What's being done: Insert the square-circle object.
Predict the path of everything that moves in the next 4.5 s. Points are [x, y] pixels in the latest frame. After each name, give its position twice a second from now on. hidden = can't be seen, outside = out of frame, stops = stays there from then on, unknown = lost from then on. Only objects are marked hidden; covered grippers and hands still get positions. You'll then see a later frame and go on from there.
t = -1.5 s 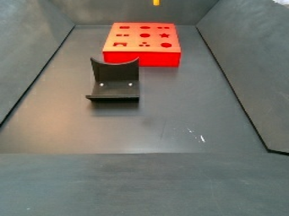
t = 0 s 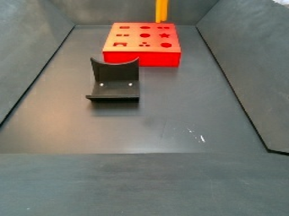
yellow two-pronged square-circle peg: [162, 10] [162, 10] [162, 10] [163, 10] [165, 11] [165, 12] [165, 12] stops

